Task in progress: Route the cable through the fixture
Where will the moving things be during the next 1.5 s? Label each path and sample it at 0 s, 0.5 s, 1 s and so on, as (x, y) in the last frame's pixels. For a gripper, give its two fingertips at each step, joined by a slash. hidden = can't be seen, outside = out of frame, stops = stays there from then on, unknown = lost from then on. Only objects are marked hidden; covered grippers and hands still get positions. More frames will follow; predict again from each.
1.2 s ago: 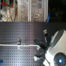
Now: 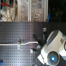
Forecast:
white cable with green tape: (20, 45) (19, 44) (19, 43) (18, 43)
robot's right gripper: (43, 45)/(43, 45) (41, 44)/(41, 43) (39, 43)/(39, 42) (37, 42)/(38, 42)

